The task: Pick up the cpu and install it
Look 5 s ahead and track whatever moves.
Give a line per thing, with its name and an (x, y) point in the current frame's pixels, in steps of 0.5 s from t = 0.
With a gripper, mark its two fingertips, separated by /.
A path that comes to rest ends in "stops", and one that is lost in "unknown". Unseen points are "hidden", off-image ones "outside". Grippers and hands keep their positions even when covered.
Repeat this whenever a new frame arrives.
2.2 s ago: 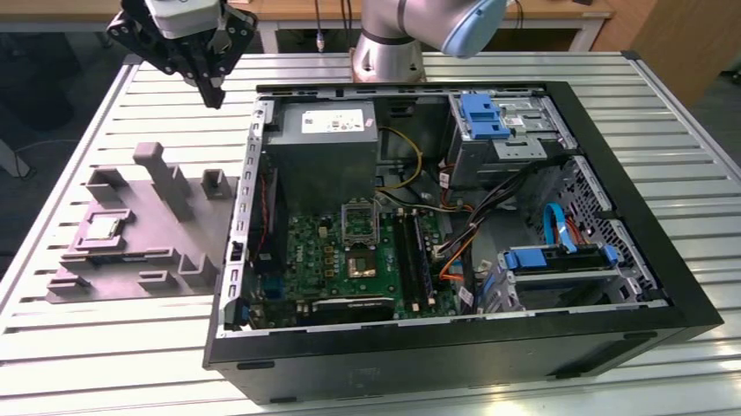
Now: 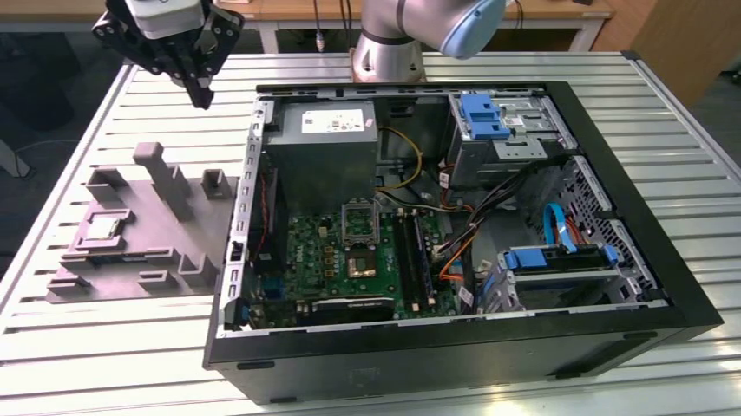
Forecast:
gripper: (206, 109)/(206, 109) (204, 109)/(203, 109) (201, 110)/(200, 110) (198, 110)/(197, 110) (195, 110)/(195, 110) (192, 110)/(192, 110) (190, 110)/(189, 110) (187, 110)/(186, 110) (184, 110)/(184, 110) stops

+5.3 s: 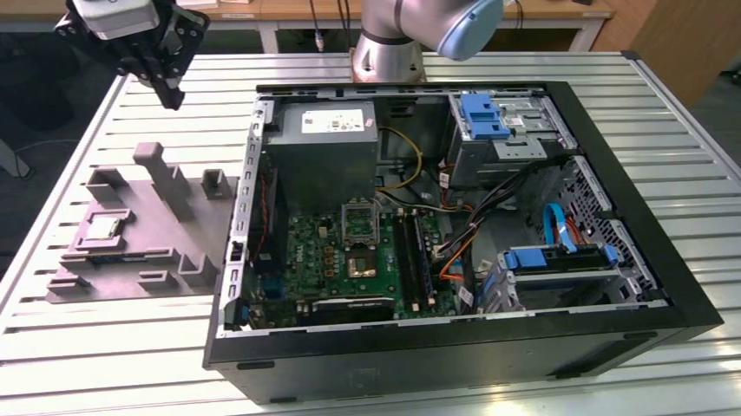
gripper: (177, 111)/(176, 111) (174, 111)/(173, 111) (171, 111)/(171, 111) (168, 111)/(168, 111) (165, 111)/(165, 111) (162, 111)/(162, 111) (160, 112)/(159, 112) (156, 112)/(156, 112) (153, 112)/(153, 112) (150, 112)/(149, 112) (147, 112)/(146, 112)

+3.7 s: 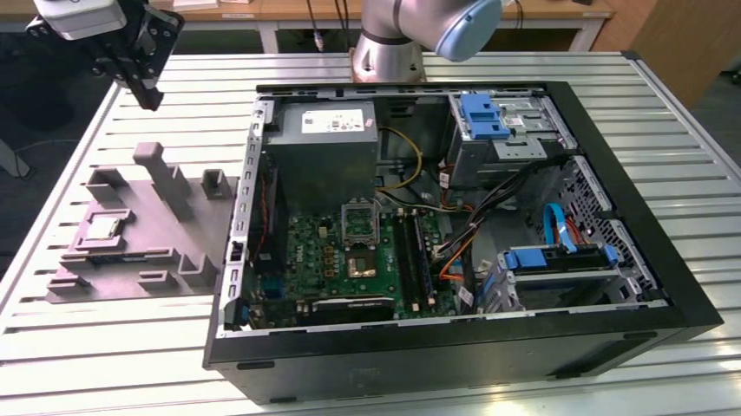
gripper: (155, 112)/(155, 112) (152, 112)/(151, 112) (149, 112)/(148, 112) (146, 112)/(145, 112) (141, 112)/(141, 112) (138, 113)/(137, 113) (137, 113)/(136, 113) (136, 113)/(135, 113) (133, 113)/(132, 113) stops

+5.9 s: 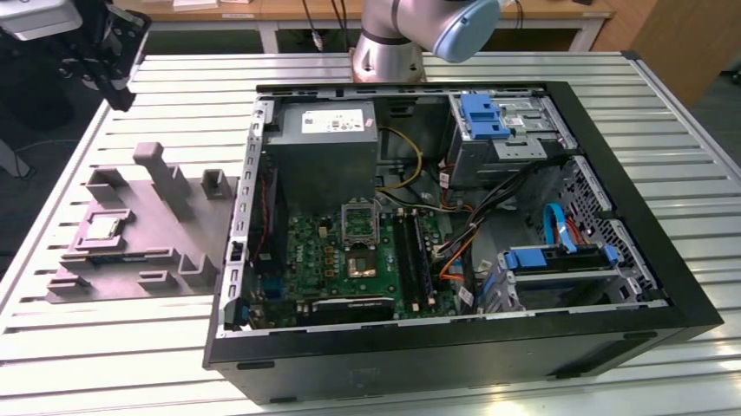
gripper: (127, 113)/(126, 113) (125, 113)/(124, 113) (123, 113)/(123, 113) (122, 113)/(121, 113) (120, 113)/(119, 113) (118, 114)/(118, 114) (117, 114)/(116, 114) stops

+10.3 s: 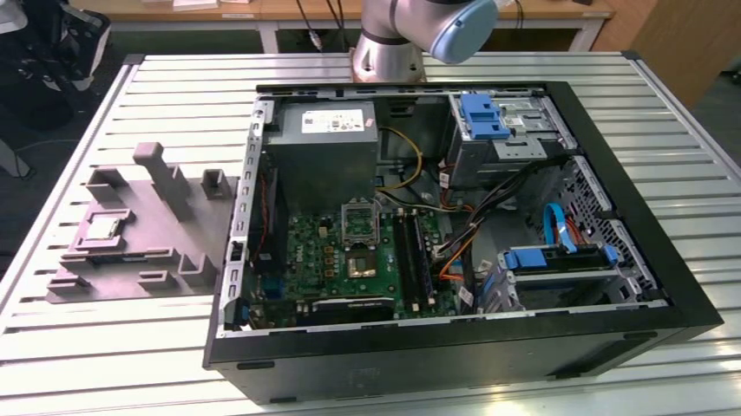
gripper: (92, 115)/(92, 115) (88, 115)/(87, 115) (84, 115)/(83, 115) (81, 115)/(81, 115) (79, 115)/(78, 116) (77, 116)/(76, 116) (75, 116)/(74, 116) (72, 116)/(72, 116) (70, 116)/(69, 116) (66, 116)/(66, 116) (62, 116)/(62, 116)

